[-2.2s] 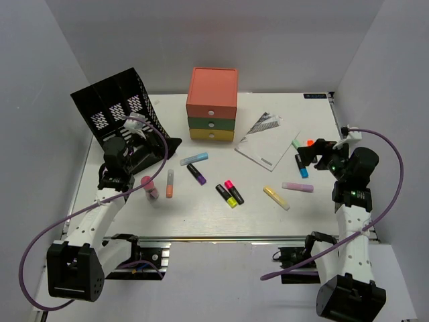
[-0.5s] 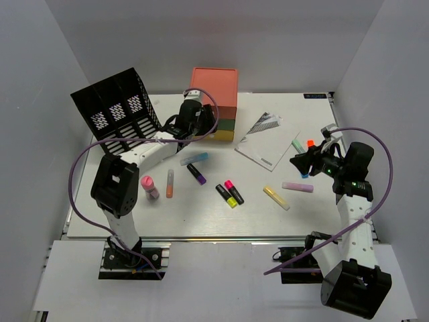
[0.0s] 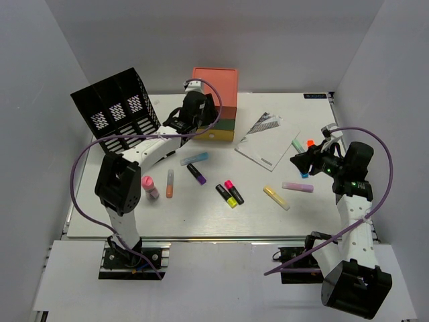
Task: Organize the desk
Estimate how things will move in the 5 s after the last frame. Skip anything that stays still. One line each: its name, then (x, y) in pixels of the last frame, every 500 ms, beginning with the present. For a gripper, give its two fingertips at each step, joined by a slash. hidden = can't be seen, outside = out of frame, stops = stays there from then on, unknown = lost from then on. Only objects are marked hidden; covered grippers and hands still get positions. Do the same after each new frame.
red drawer: (211, 111) (211, 111) (211, 111) (210, 113) (206, 119) stops
robot's left gripper: (204, 115)/(217, 113) (206, 116)/(216, 114) (207, 114)/(214, 113) (208, 116)/(212, 115) (203, 130)/(208, 129) (197, 133)/(214, 131) (191, 139)/(191, 139) (150, 174)/(171, 166) (140, 185)/(161, 175) (135, 190)/(156, 181) (133, 187)/(149, 179)

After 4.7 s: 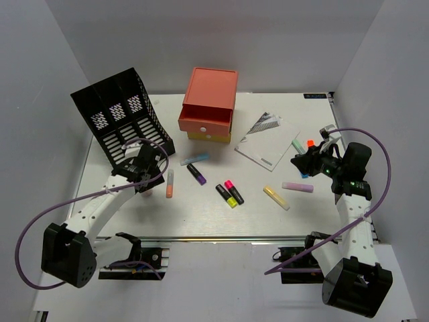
clear tube with pink cap: (145, 186) (149, 179) (170, 156) (204, 122) (215, 105) (215, 106) (212, 115) (208, 121) stops
robot's left gripper: (133, 190)/(154, 181) (136, 184)/(146, 180) (152, 162)/(163, 158) (196, 118)/(202, 116) (209, 99)/(214, 102) (208, 99)/(213, 106) (209, 104)/(214, 111) (199, 90)/(211, 103) (187, 116)/(197, 117) (186, 136)/(186, 136) (189, 134)/(189, 134)

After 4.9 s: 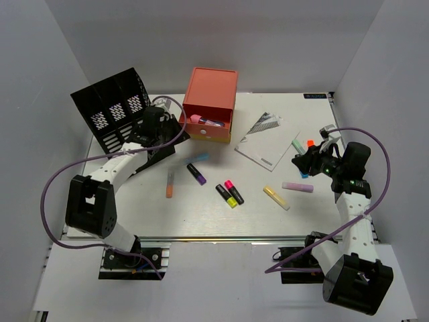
red drawer: (206, 121) (207, 117) (208, 113) stops
robot's left gripper: (189, 136)/(189, 136) (193, 127)/(193, 127) (199, 119)/(199, 119) (200, 115)/(200, 115) (199, 133)/(203, 131) (204, 133)/(208, 131) (206, 127)/(211, 123) (209, 126)/(211, 125) (208, 133)/(210, 132) (204, 142)/(210, 138) (196, 150)/(207, 144)
robot's right gripper: (293, 159)/(298, 157) (292, 159)/(298, 157) (292, 159)/(298, 157) (292, 159)/(298, 157) (292, 159)/(298, 157) (292, 159)/(298, 157) (292, 159)/(298, 157) (293, 159)/(298, 157) (293, 159)/(298, 157) (292, 160)/(299, 157) (285, 167)/(293, 161)

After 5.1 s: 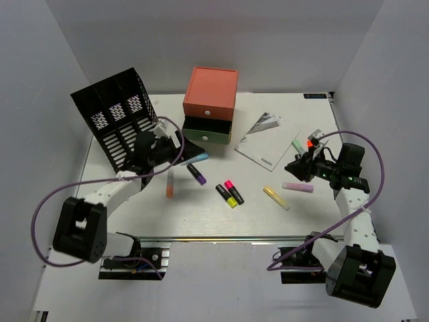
black highlighter with blue cap: (302, 166) (302, 166) (302, 166) (302, 165) (301, 164) (288, 158) (239, 122) (208, 109) (206, 113) hidden hidden
robot's left gripper: (193, 155)/(204, 150) (175, 157)/(191, 158) (164, 155)/(182, 158) (163, 155)/(181, 158) (163, 155)/(181, 158) (163, 156)/(181, 158) (165, 156)/(182, 159) (165, 156)/(183, 159) (167, 156)/(184, 159) (170, 157)/(185, 159) (187, 169)/(194, 168)
robot's right gripper: (285, 167)/(287, 165) (282, 168)/(290, 162) (298, 165)/(309, 162) (298, 173)/(307, 171) (299, 166)/(304, 165) (288, 162)/(292, 158) (239, 129)/(240, 122) (207, 117)/(209, 111) (209, 121)/(212, 115) (212, 124)/(216, 114) (250, 141)/(250, 141)

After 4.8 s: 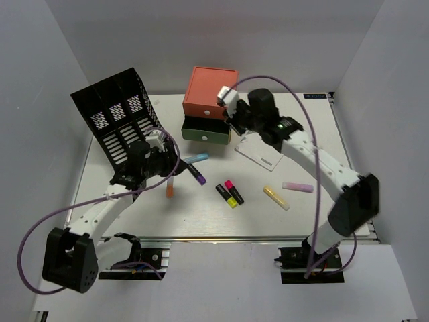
black highlighter with purple cap: (196, 174) (196, 174) (196, 174) (196, 174) (196, 177) (197, 165) hidden hidden hidden hidden hidden
robot's left gripper: (180, 165)/(188, 165) (193, 169)/(205, 166) (190, 178)/(204, 172) (190, 179)/(202, 173) (191, 182)/(197, 179) (201, 158)/(207, 161) (213, 114)/(216, 121) (208, 117)/(210, 123) (203, 112)/(208, 125) (204, 115)/(205, 117) (191, 148)/(208, 155)
robot's right gripper: (226, 122)/(226, 122) (261, 159)/(263, 157) (270, 157)/(276, 153) (272, 157)/(278, 153) (274, 156)/(280, 153) (275, 156)/(280, 153) (278, 155)/(283, 152) (278, 155)/(284, 152) (279, 155)/(285, 151) (279, 158)/(282, 156) (299, 142)/(310, 140)

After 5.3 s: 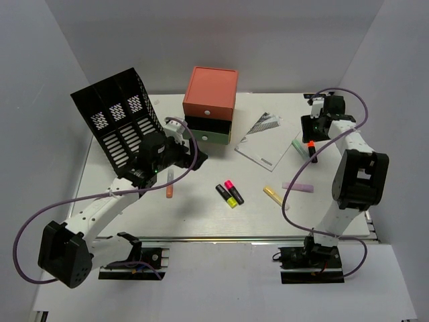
black highlighter with orange cap: (312, 152) (313, 152) (314, 152) (316, 152) (306, 150) (245, 140) (211, 133) hidden hidden (214, 129) (214, 129)
robot's left gripper: (190, 149)/(207, 155) (183, 145)/(201, 151) (183, 145)/(202, 152) (183, 145)/(201, 152) (183, 146)/(202, 152) (178, 144)/(197, 151) (174, 141)/(194, 148) (174, 141)/(194, 148) (185, 145)/(203, 153) (213, 182)/(218, 182) (219, 196)/(232, 190)
robot's right gripper: (303, 141)/(316, 139) (310, 146)/(319, 144) (309, 151)/(320, 149) (313, 151)/(319, 150) (306, 144)/(310, 141) (238, 141)/(239, 135) (204, 133)/(205, 126) (207, 123)/(209, 115) (209, 122)/(211, 117) (258, 146)/(258, 146) (266, 164)/(272, 160)

